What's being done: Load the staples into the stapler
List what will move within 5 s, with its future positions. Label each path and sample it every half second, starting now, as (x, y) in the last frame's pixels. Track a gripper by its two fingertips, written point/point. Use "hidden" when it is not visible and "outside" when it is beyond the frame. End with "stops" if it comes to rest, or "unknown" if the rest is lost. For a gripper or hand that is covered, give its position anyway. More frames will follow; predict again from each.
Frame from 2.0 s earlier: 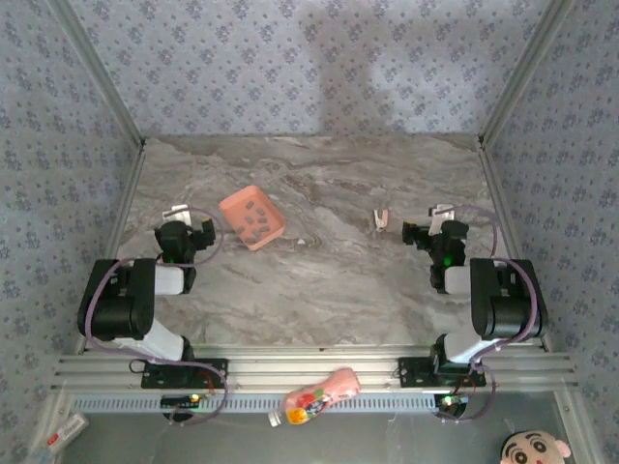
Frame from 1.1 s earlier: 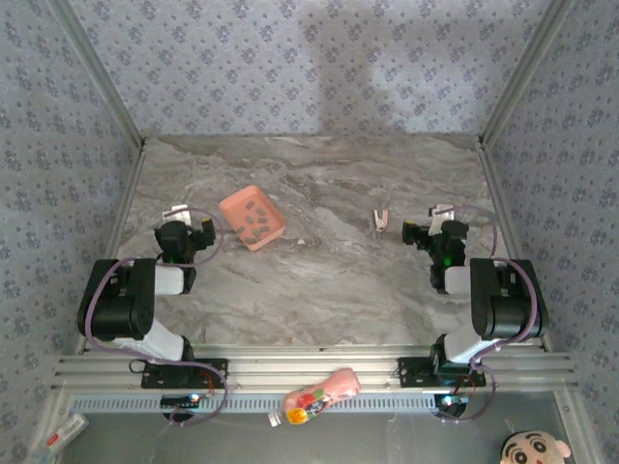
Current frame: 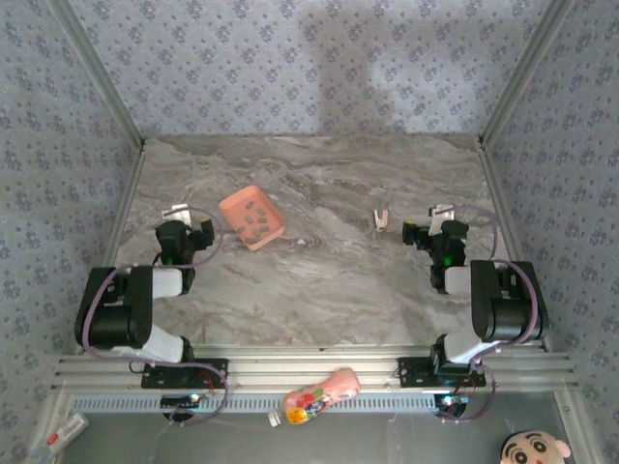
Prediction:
pink mini stapler: (381, 220) (381, 220) hidden (381, 220) (381, 220) (381, 220) (380, 220) (356, 215) (332, 227) (321, 231) (319, 231)
robot's left gripper: (172, 225)/(203, 221) (177, 215)/(207, 211) (205, 219)/(230, 218) (211, 225)/(235, 223) (212, 226)/(236, 224) (212, 227)/(236, 224) (212, 227)/(236, 225) (222, 230)/(244, 227) (250, 230)/(268, 230) (264, 218)/(280, 221) (273, 215)/(287, 220)
robot's right gripper: (410, 222)/(443, 222) (405, 192)/(439, 194) (362, 217)/(395, 214) (367, 211)/(392, 212) (373, 221)/(391, 222) (375, 225)/(388, 226) (374, 225)/(383, 225) (355, 224)/(364, 223) (325, 237)/(333, 233) (317, 240)/(324, 235) (314, 239)/(322, 234)

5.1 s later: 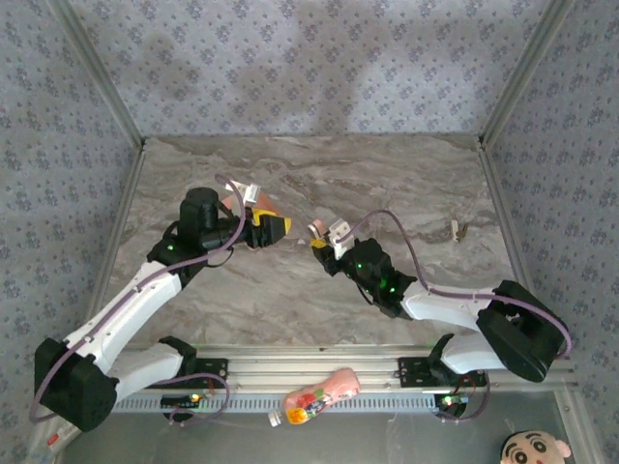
pink mini stapler: (318, 231) (317, 234) (317, 234) (317, 234) (317, 234) (317, 235) (312, 237) (304, 242) (308, 249) stops
robot's left gripper: (276, 217)/(290, 222) (291, 223)/(303, 226) (301, 229)/(313, 231) (306, 231)/(316, 233) (310, 233)/(318, 234) (313, 233)/(318, 235) (308, 231)/(313, 233) (302, 239)/(306, 245) (302, 249)/(305, 257) stops
robot's right gripper: (314, 239)/(322, 234) (314, 242)/(322, 236) (313, 243)/(321, 236) (313, 243)/(320, 237) (312, 243)/(320, 237) (313, 243)/(321, 237) (314, 245)/(329, 232) (323, 237)/(336, 228) (307, 247)/(318, 238) (306, 250)/(318, 243) (317, 245)/(329, 240)

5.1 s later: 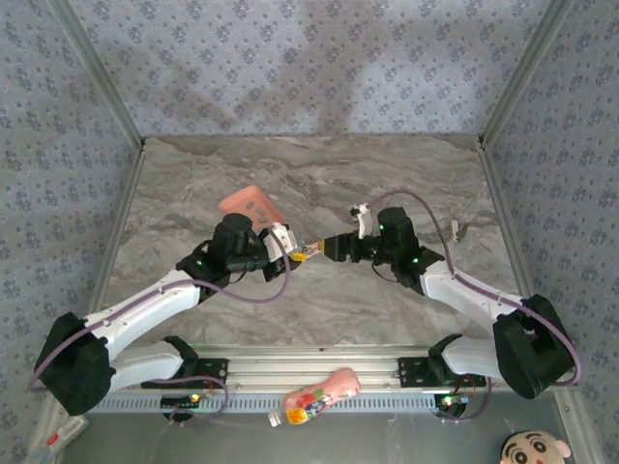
pink mini stapler: (310, 249) (313, 246) (310, 237) (308, 230) (309, 230) (316, 230) (328, 229) (329, 231) (327, 237) (324, 241) (321, 245)
robot's left gripper: (302, 247)/(305, 255) (302, 244)/(305, 252) (299, 236)/(303, 243) (298, 228)/(303, 235) (299, 229)/(304, 236) (297, 228)/(307, 242) (289, 228)/(307, 242) (293, 233)/(310, 245) (302, 242)/(317, 251) (304, 232)/(320, 241) (309, 238)/(322, 246)
robot's right gripper: (321, 243)/(333, 240) (333, 230)/(342, 232) (328, 223)/(332, 231) (318, 222)/(320, 230) (315, 220)/(316, 225) (322, 221)/(324, 222) (335, 222)/(338, 219) (332, 216)/(335, 213) (330, 222)/(333, 220) (327, 227)/(330, 227) (324, 229)/(327, 229)

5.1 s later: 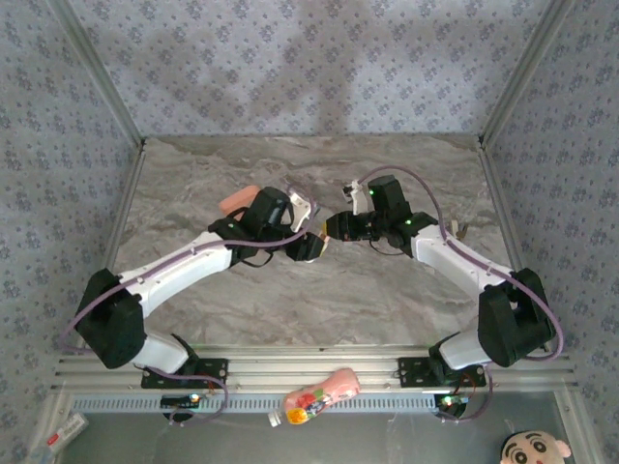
pink mini stapler: (320, 246) (321, 244) (321, 243) (321, 234) (320, 226) (315, 221) (315, 226) (315, 231) stops
robot's left gripper: (310, 238)/(323, 246) (314, 243)/(324, 249) (314, 242)/(323, 248) (315, 242)/(322, 246) (316, 238)/(322, 241) (315, 225)/(322, 226) (313, 231)/(323, 231) (311, 235)/(320, 235) stops
robot's right gripper: (324, 229)/(327, 229) (322, 227)/(325, 228) (321, 228)/(325, 228) (322, 227)/(325, 227) (320, 221)/(335, 223) (351, 215)/(369, 221) (354, 222)/(372, 228) stops

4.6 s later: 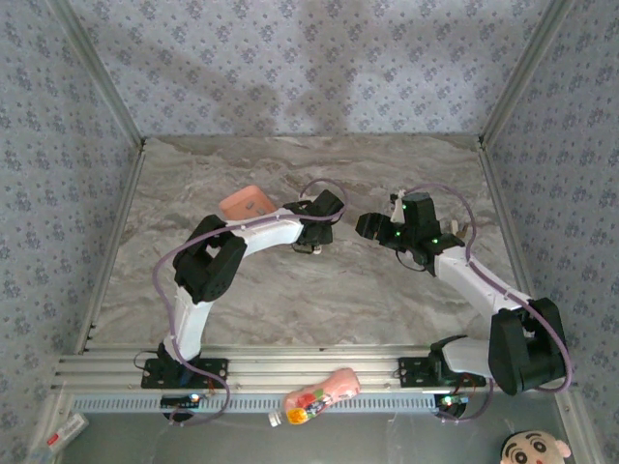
beige mini stapler: (458, 231) (458, 231) (458, 231) hidden hidden (458, 231) (458, 231) (458, 231) (449, 226) (383, 227) (336, 227)
robot's left gripper: (308, 236)/(323, 235) (308, 236)/(324, 235) (309, 228)/(327, 226) (296, 223)/(317, 222) (282, 228)/(304, 228) (273, 226)/(294, 225) (268, 226)/(290, 223) (270, 225)/(291, 223) (270, 225)/(291, 223) (284, 227)/(302, 230) (310, 236)/(325, 246)
robot's right gripper: (358, 224)/(375, 231) (358, 224)/(375, 231) (359, 227)/(376, 234) (379, 223)/(399, 228) (431, 226)/(455, 233) (452, 225)/(477, 232) (447, 226)/(468, 231) (452, 229)/(462, 231) (443, 222)/(451, 224) (383, 224)/(389, 226) (330, 225)/(335, 227)

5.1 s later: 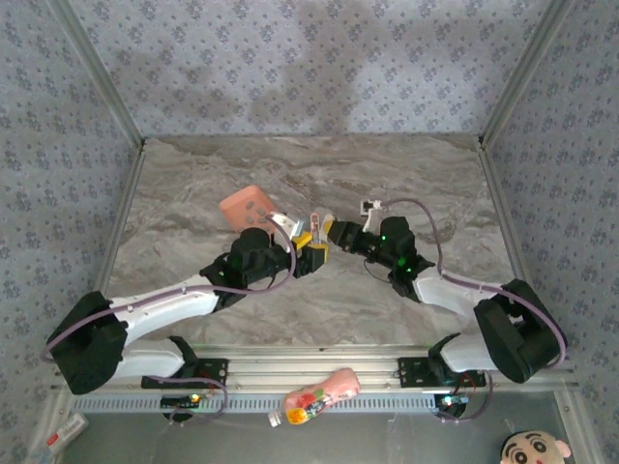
beige mini stapler: (329, 227) (322, 226) (315, 228) (315, 231) (315, 239) (312, 249) (314, 260) (317, 271) (318, 277) stops
robot's left gripper: (312, 237)/(327, 247) (310, 238)/(323, 246) (309, 236)/(320, 243) (311, 238)/(318, 243) (311, 243)/(317, 249) (308, 254)/(312, 262) (310, 270)/(312, 279) (314, 278)/(314, 287) stops
robot's right gripper: (326, 225)/(330, 227) (319, 223)/(322, 225) (314, 228)/(317, 229) (313, 230)/(317, 231) (317, 235)/(326, 235) (339, 235)/(353, 227) (338, 271)/(343, 249) (333, 281)/(333, 260) (328, 284)/(327, 269) (328, 286)/(326, 271) (326, 285)/(324, 274)

